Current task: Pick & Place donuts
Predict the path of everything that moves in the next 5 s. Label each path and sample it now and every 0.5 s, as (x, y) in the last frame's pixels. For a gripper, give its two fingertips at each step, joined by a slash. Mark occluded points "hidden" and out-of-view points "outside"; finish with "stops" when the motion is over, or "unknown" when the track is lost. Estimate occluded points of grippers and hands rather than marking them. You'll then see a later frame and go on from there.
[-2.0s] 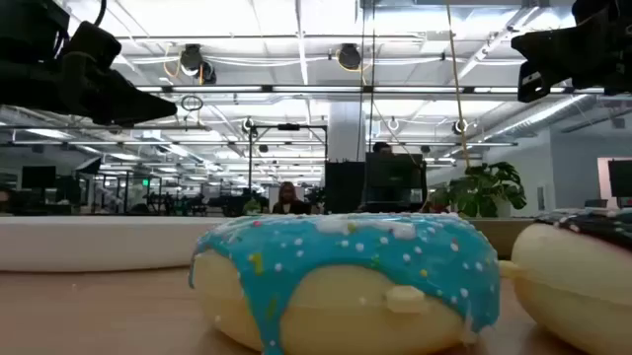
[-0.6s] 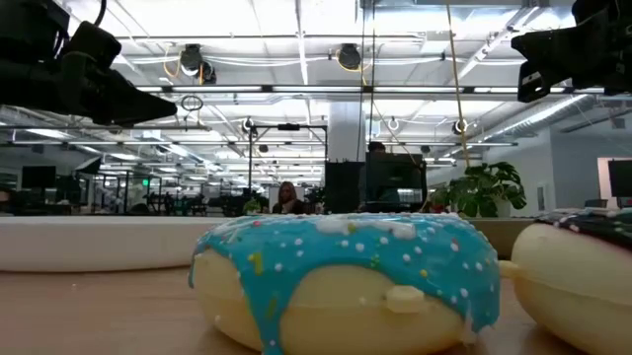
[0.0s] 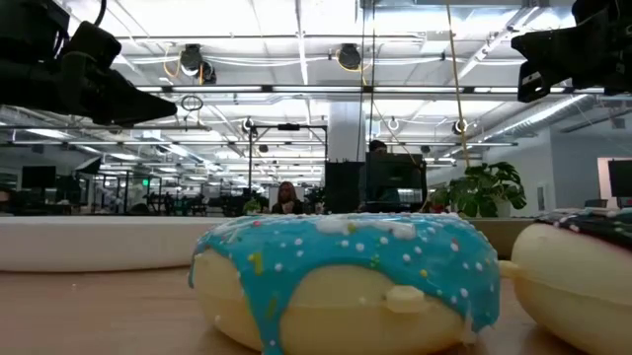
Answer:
robot's left gripper: (181, 107)/(179, 106) (181, 107)/(179, 106) (181, 107)/(179, 106) (181, 107)/(179, 106) (181, 107)/(179, 106) (182, 100)/(180, 99) (182, 93)/(180, 91) (182, 88)/(181, 86) (182, 88)/(181, 86) (182, 83)/(181, 81) (183, 89)/(183, 88)
robot's right gripper: (517, 62)/(517, 62) (517, 62)/(517, 62) (517, 63)/(517, 63) (517, 62)/(517, 62) (517, 62)/(517, 62) (517, 45)/(517, 45) outside outside (630, 84)/(609, 95) outside/(578, 122) outside

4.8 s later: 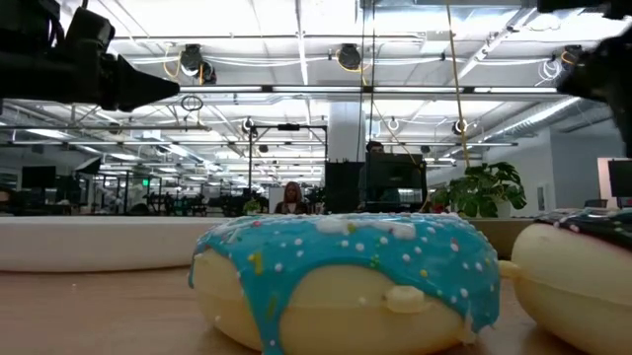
pink frosted donut: hidden hidden hidden hidden hidden (576, 78) (491, 132) (406, 185) (412, 216) (408, 223) (404, 226)
robot's right gripper: outside/(630, 139) outside outside outside (613, 152)/(607, 155) (551, 93)/(549, 95) (451, 124)/(450, 125) (403, 185)/(403, 186) (411, 224)/(410, 224) (408, 212)/(405, 216) (406, 194)/(400, 204)

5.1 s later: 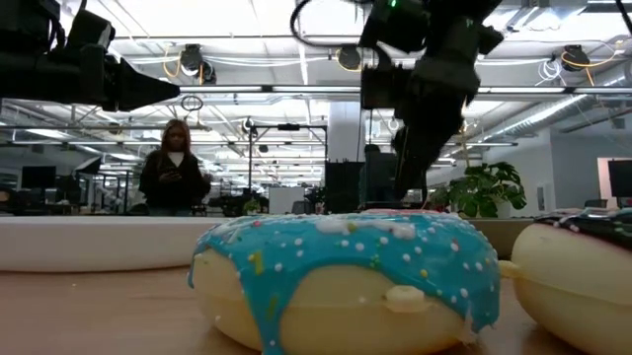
chocolate sprinkled donut: (620, 282) (620, 282) (620, 282) (620, 282) (620, 282) (620, 282) (620, 282) (620, 282) (621, 280) (622, 279) (619, 205)
robot's right gripper: (404, 179)/(399, 191) (448, 63)/(433, 92) (483, 47)/(481, 49) (535, 17)/(535, 17) (495, 27)/(495, 27) outside outside outside/(508, 41) outside/(528, 142) outside/(543, 238) outside/(555, 273)

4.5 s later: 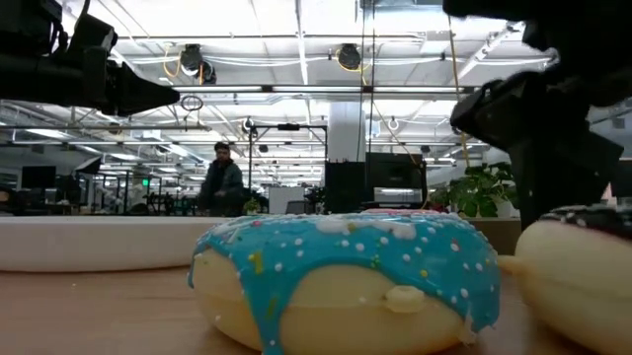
chocolate sprinkled donut: (622, 279) (619, 205) (616, 131) (602, 52) (585, 2) (549, 19) (474, 55) (447, 101) (468, 158) (488, 186) (496, 200)
robot's right gripper: outside/(543, 238) outside/(555, 273) outside/(628, 250) (589, 48)/(583, 52) (573, 12)/(570, 15) (557, 28)/(554, 31) (463, 73)/(462, 75) (442, 99)/(441, 100) (468, 156)/(467, 156) (482, 177)/(481, 178) (492, 196)/(491, 197)

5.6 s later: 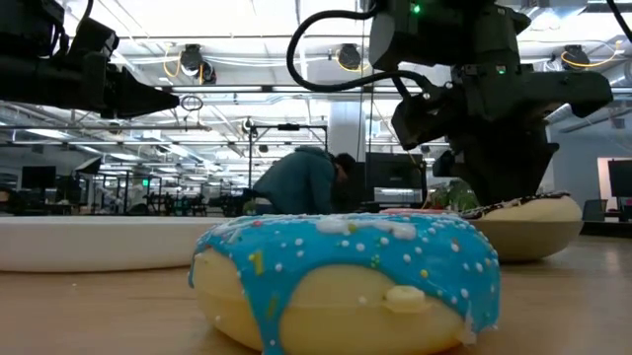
robot's left gripper: (183, 100)/(183, 99) (183, 100)/(183, 99) (183, 100)/(183, 99) (183, 100)/(183, 99) (183, 105)/(183, 104) (183, 97)/(183, 96) (183, 94)/(183, 92) stops
robot's right gripper: (510, 229)/(508, 229) (497, 200)/(485, 205) (513, 200)/(494, 208) (484, 135)/(464, 154) outside (448, 7)/(447, 8) outside (446, 14)/(446, 14) (442, 8)/(442, 8) outside outside

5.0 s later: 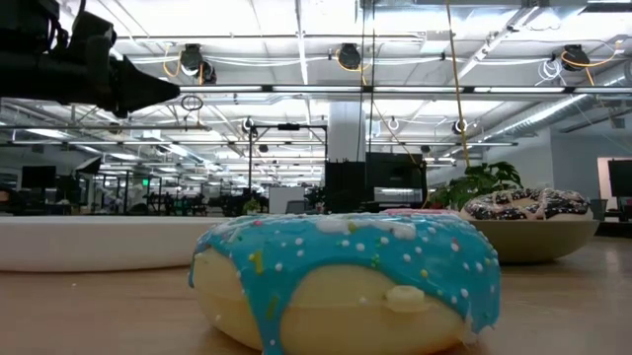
blue frosted donut: (346, 287) (346, 287) (346, 287) (346, 287) (349, 290) (350, 268) hidden hidden (402, 1) (403, 118) (401, 170)
robot's right gripper: outside outside (301, 59)/(283, 99) (355, 188)/(326, 202) (391, 283)/(356, 274) (354, 252)/(352, 252) outside outside outside (407, 136)/(407, 137) (401, 193)/(401, 193)

